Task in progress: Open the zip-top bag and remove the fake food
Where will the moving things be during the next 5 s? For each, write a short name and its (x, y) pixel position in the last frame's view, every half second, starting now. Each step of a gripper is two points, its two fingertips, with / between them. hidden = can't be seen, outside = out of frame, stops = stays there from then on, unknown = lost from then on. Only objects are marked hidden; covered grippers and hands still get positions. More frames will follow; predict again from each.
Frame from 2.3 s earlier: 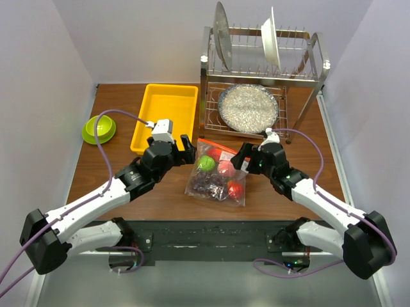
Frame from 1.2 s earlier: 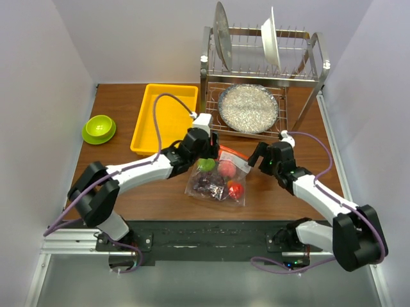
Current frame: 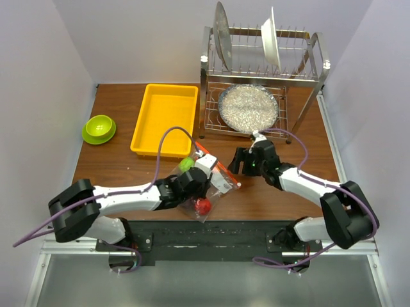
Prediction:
clear zip-top bag with orange zipper: (204, 184) (201, 183) (199, 184) (205, 183) (214, 179) (217, 176) (225, 181) (229, 184) (225, 180) (222, 175) (222, 172)
pink toy peach: hidden hidden hidden hidden hidden (218, 180) (229, 182) (234, 183) (228, 180) (226, 175) (226, 172)
red-orange toy mango: (209, 168) (205, 168) (205, 170) (213, 168) (218, 161) (221, 161) (232, 166) (237, 169) (235, 167) (237, 164) (239, 163)
green round toy fruit: (187, 165) (185, 166) (185, 168) (194, 168) (203, 166) (207, 166) (216, 169) (220, 170) (219, 165) (221, 158) (224, 155)
red toy apple: (203, 205) (199, 207) (193, 210) (200, 210) (217, 206) hidden (227, 212) (226, 212) (217, 203) hidden (202, 187)
dark purple toy grapes: hidden hidden hidden hidden (202, 186) (202, 186) (205, 188) (206, 189) (201, 180) (200, 169) (203, 163)
robot's left gripper: (206, 184)/(209, 185) (200, 191)/(202, 192) (199, 193)/(202, 194) (214, 190)/(217, 193) (227, 183)/(231, 190) (233, 178)/(243, 188) (234, 175)/(243, 182) (236, 189)/(240, 192) (217, 190)/(219, 191) (214, 171)/(216, 172) (228, 194)/(231, 196)
robot's right gripper: (229, 167)/(244, 168) (222, 173)/(231, 172) (226, 184)/(226, 184) (234, 178)/(234, 178) (239, 162)/(239, 162) (236, 167)/(236, 167) (234, 168)/(234, 168) (253, 164)/(264, 169) (248, 178)/(260, 182) (242, 191)/(252, 193) (251, 193)/(258, 195)

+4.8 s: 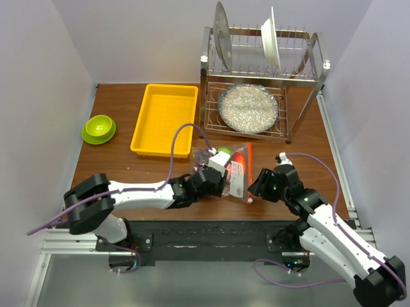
clear zip-top bag with orange zipper: (222, 172) (222, 172) (222, 172) (222, 172) (222, 172) (221, 174) (222, 175) (223, 176) (223, 176) (224, 177) (226, 181)
pink toy peach: (226, 172) (225, 171) (225, 171) (225, 171) (225, 172) (223, 173) (223, 175) (223, 176) (224, 176) (224, 178) (225, 182)
red-orange toy mango: (239, 163) (239, 163) (239, 163) (239, 163) (239, 163) (237, 165) (237, 168) (238, 169) (238, 169) (239, 172) (241, 176)
green round toy fruit: (224, 155) (224, 155) (224, 155) (224, 155) (224, 155) (224, 156) (225, 157) (225, 157) (226, 158) (227, 160) (230, 164)
dark purple toy grapes: (202, 163) (203, 164) (203, 164) (203, 164) (203, 164) (203, 163) (205, 163) (206, 164) (206, 164) (207, 165) (211, 167)
robot's left gripper: (222, 180)/(226, 182) (229, 201)/(232, 203) (231, 203)/(236, 206) (234, 202)/(239, 204) (234, 203)/(240, 204) (234, 203)/(240, 204) (236, 202)/(241, 203) (242, 203)/(244, 203) (243, 204)/(243, 204) (241, 208)/(241, 208) (238, 215)/(238, 215)
robot's right gripper: (249, 189)/(258, 192) (248, 196)/(254, 199) (246, 195)/(250, 197) (248, 198)/(251, 200) (249, 200)/(250, 200) (246, 200)/(247, 201) (246, 203)/(246, 203) (246, 203)/(247, 204) (246, 204)/(247, 204) (247, 202)/(248, 202) (252, 193)/(253, 194)

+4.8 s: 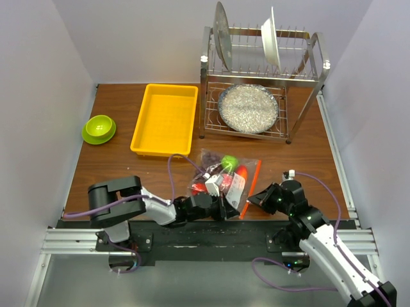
clear zip-top bag with orange zipper: (225, 180) (229, 181) (238, 179) (245, 180) stops
pink toy peach: (225, 181) (224, 184) (228, 186) (235, 190) stops
red-orange toy mango: (240, 177) (242, 174) (247, 175) (252, 177) (252, 180) stops
green round toy fruit: (229, 163) (232, 164) (240, 159) (249, 159) (246, 161) stops
red toy apple: (199, 190) (202, 192) hidden (248, 205) stops
dark purple toy grapes: (209, 166) (214, 169) (224, 168) hidden hidden hidden hidden hidden hidden hidden hidden
robot's left gripper: (239, 213)/(239, 213) (237, 212)/(237, 212) (238, 209)/(238, 209) (240, 203)/(243, 205) (221, 170)/(228, 173) (227, 162)/(233, 165) (231, 166)/(238, 169) (233, 167)/(239, 170) (234, 168)/(238, 169) (235, 169)/(240, 172) (238, 169)/(238, 169)
robot's right gripper: (250, 199)/(250, 200) (259, 169)/(260, 170) (268, 143)/(269, 143) (263, 130)/(264, 130) (243, 134)/(244, 134) stops

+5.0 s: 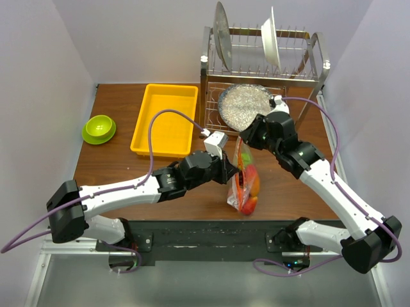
clear zip-top bag with orange zipper: (244, 181) (245, 179) (245, 179) (238, 178) (220, 185) (219, 186) (220, 189) stops
pink toy peach: (236, 193) (237, 193) (238, 193) (238, 195) (227, 199) (225, 200) (225, 201) (226, 202) (223, 202) (217, 200) (206, 193)
red-orange toy mango: (252, 180) (254, 180) (254, 181) (250, 179) (233, 183) (231, 185) (229, 185) (227, 182) (226, 180) stops
green round toy fruit: (244, 161) (244, 161) (243, 161) (236, 163) (220, 175) (218, 177) (217, 178) (217, 178) (215, 177) (213, 177) (216, 176)
robot's left gripper: (238, 169)/(238, 169) (241, 168)/(241, 168) (241, 167)/(241, 167) (225, 169)/(225, 169) (190, 184)/(191, 185) (197, 179)/(198, 179) (203, 191)/(204, 191) (206, 193)/(212, 195) (210, 196)/(220, 201) (210, 196)/(224, 202) (204, 190)/(217, 195)
robot's right gripper: (241, 134)/(245, 135) (248, 149)/(262, 150) (244, 164)/(259, 162) (250, 157)/(250, 157) (212, 167)/(212, 167) (206, 168)/(206, 168) (206, 166)/(212, 165) (234, 183)/(237, 182) (233, 196)/(234, 196) (224, 200)/(231, 198) (232, 197)/(237, 196)

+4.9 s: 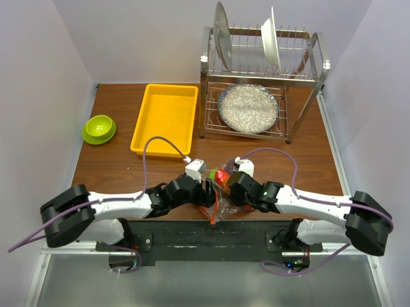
pink toy peach: (209, 195) (193, 183) (176, 148) (168, 138) (163, 141) stops
red-orange toy mango: (224, 180) (220, 188) (217, 193) (217, 193) (217, 193) (217, 193) (217, 193) (217, 191) (217, 191) (217, 191) (217, 195)
robot's left gripper: (205, 192)/(219, 197) (187, 181)/(202, 184) (166, 146)/(182, 144) (157, 130)/(172, 126) (154, 130)/(167, 126) (174, 173)/(181, 172) (191, 183)/(195, 183) (201, 190)/(205, 190) (200, 190)/(212, 192) (204, 192)/(216, 190) (205, 195)/(217, 190)
robot's right gripper: (230, 197)/(236, 196) (232, 196)/(237, 195) (231, 195)/(236, 195) (229, 193)/(234, 192) (226, 193)/(233, 192) (226, 193)/(232, 192) (225, 193)/(231, 192) (224, 195)/(230, 194) (225, 191)/(230, 190) (224, 186)/(228, 185) (222, 188)/(225, 188)

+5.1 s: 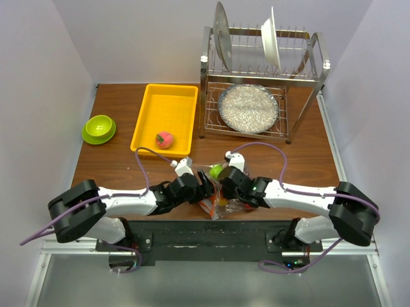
red-orange toy mango: (217, 196) (215, 198) (209, 200) (205, 200) (193, 195) (179, 149) (169, 121) (164, 119) (160, 119) stops
robot's left gripper: (205, 194)/(218, 189) (207, 193)/(217, 190) (205, 192)/(218, 189) (201, 192)/(213, 190) (188, 187)/(200, 187) (165, 150)/(177, 146) (165, 112)/(176, 108) (158, 114)/(173, 109) (175, 166)/(179, 165) (194, 181)/(195, 181) (200, 189)/(205, 187)
robot's right gripper: (222, 189)/(225, 189) (222, 192)/(224, 192) (228, 197)/(229, 197) (231, 199)/(232, 199) (231, 198)/(232, 198) (229, 197)/(231, 196) (227, 194)/(229, 194) (223, 191)/(231, 189) (219, 172)/(227, 171) (218, 166)/(226, 166) (216, 165)/(222, 164)

